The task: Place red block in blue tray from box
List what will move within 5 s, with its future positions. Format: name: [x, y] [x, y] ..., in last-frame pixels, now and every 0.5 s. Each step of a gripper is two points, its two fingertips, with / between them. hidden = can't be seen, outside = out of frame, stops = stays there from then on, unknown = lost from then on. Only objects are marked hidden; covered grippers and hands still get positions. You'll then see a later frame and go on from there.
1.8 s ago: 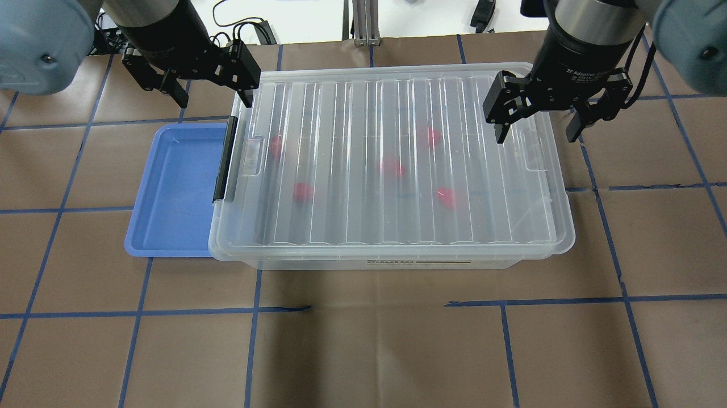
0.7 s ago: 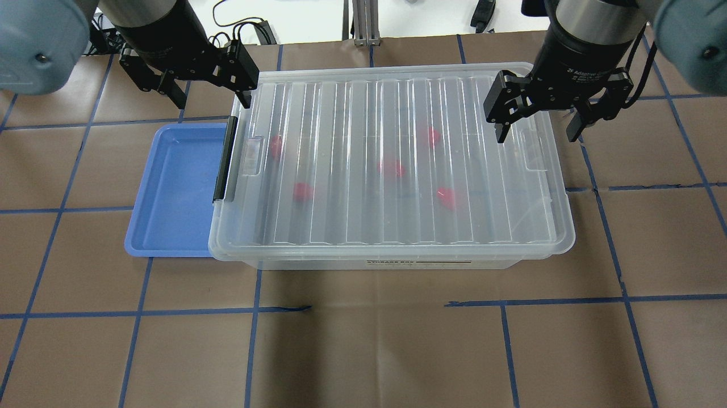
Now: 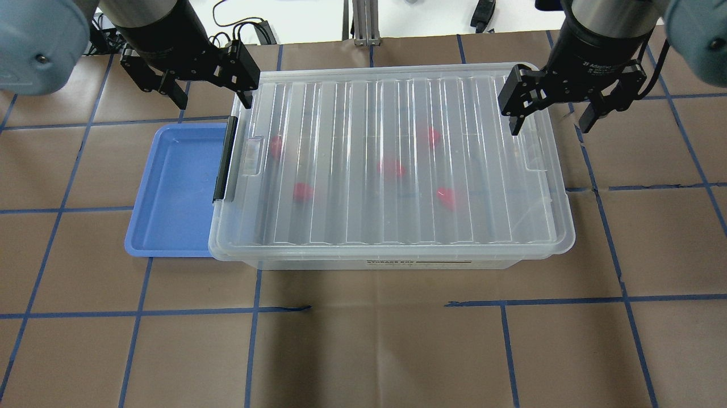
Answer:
clear plastic box lid: [392, 161] [392, 161] [392, 161] [392, 161] [392, 161] [392, 161] [407, 160] [429, 159] [450, 159] [469, 158] [488, 158]
robot's left gripper: [188, 105]/[248, 104] [188, 105]/[248, 104] [189, 105]/[248, 104] [189, 105]/[248, 104] [189, 105]/[248, 104] [189, 105]/[248, 104] [189, 105]/[248, 104] [189, 105]/[248, 104] [191, 103]/[248, 108] [203, 108]/[250, 127] [214, 111]/[247, 143]
robot's right gripper: [516, 131]/[579, 129] [552, 122]/[611, 118] [556, 148]/[608, 144] [549, 166]/[600, 163] [548, 170]/[598, 166] [548, 171]/[596, 166] [562, 167]/[610, 162] [584, 166]/[632, 161] [607, 162]/[656, 156] [626, 163]/[677, 158] [644, 164]/[696, 159]

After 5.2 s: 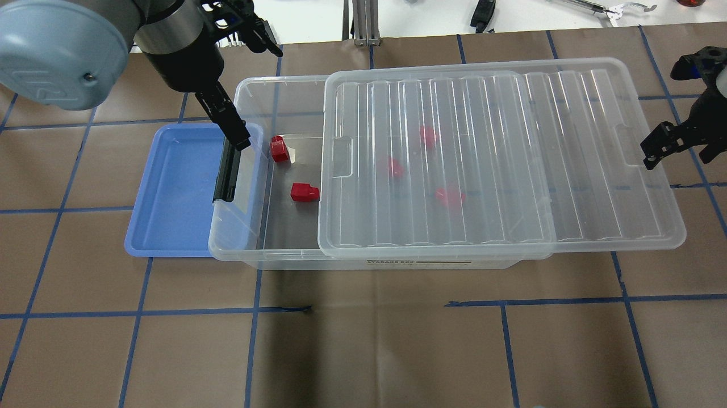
clear plastic box lid: [494, 158] [513, 156] [526, 156] stops
red block: [304, 193] [304, 193] [304, 193] [304, 193] [304, 193] [305, 193] [306, 193] [303, 181] [297, 165] [252, 152] [189, 143]
robot's left gripper: [218, 109]/[244, 146] [234, 109]/[243, 152] [260, 116]/[257, 160] [278, 140]/[271, 180] [290, 152]/[283, 188] [301, 164]/[295, 196] [303, 173]/[298, 201] [300, 178]/[298, 190] [291, 162]/[288, 175] [257, 143]/[254, 158] [187, 140]/[183, 155]
robot's right gripper: [650, 164]/[702, 159] [669, 164]/[721, 158] [684, 161]/outside [694, 140]/outside [665, 109]/outside [584, 93]/[649, 97] [511, 101]/[574, 105] [506, 104]/[568, 106] [503, 103]/[566, 104] [503, 105]/[565, 107] [524, 99]/[585, 99]

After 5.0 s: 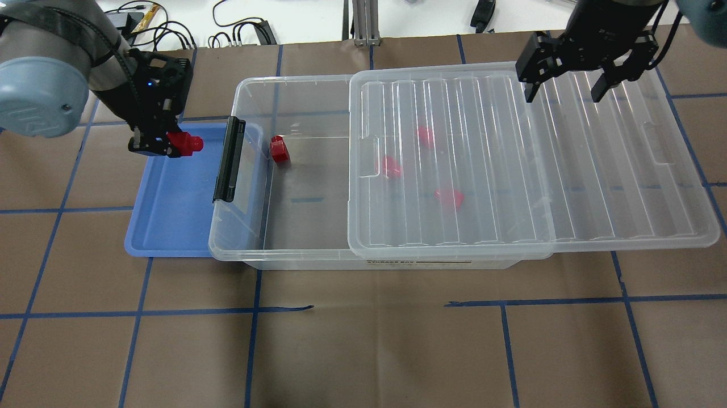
clear plastic box lid: [526, 156] [526, 156] [526, 156] [526, 156] [526, 156] [520, 156] [515, 156] [503, 157] [488, 158] [472, 158] [457, 159]
red block: [184, 143] [173, 159] [186, 169] [193, 180] [201, 191] stops
robot's left gripper: [182, 141]/[179, 156] [169, 155]/[165, 169] [182, 166]/[178, 179] [189, 173]/[185, 186] [198, 187]/[194, 200] [197, 177]/[190, 203] [183, 157]/[173, 192] [154, 137]/[139, 175] [154, 126]/[157, 163] [201, 122]/[234, 151] [191, 96]/[244, 111]
robot's right gripper: [531, 98]/[593, 98] [638, 96]/[700, 95] [715, 112]/outside [714, 135]/outside [705, 148]/outside [695, 160]/outside [688, 161]/outside [674, 158]/outside [659, 162]/[712, 162] [645, 165]/[696, 165] [626, 167]/[676, 166]

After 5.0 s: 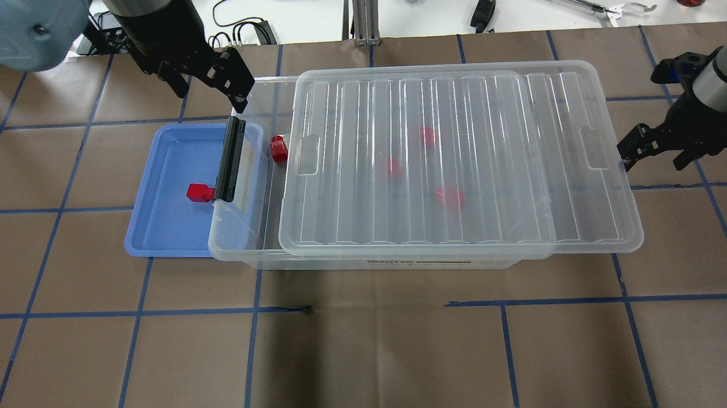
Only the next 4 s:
clear plastic box lid: [456, 159] [433, 161] [414, 162] [397, 162] stops
robot's left gripper: [188, 95]/[242, 109] [173, 102]/[232, 105] stops
robot's right gripper: [625, 167]/[675, 166] [603, 171]/[652, 172] [582, 172]/[630, 174] [566, 174]/[614, 174] [562, 170]/[609, 170] [574, 141]/[626, 141] [548, 114]/[609, 116] [504, 122]/[571, 122] [497, 127]/[563, 128]

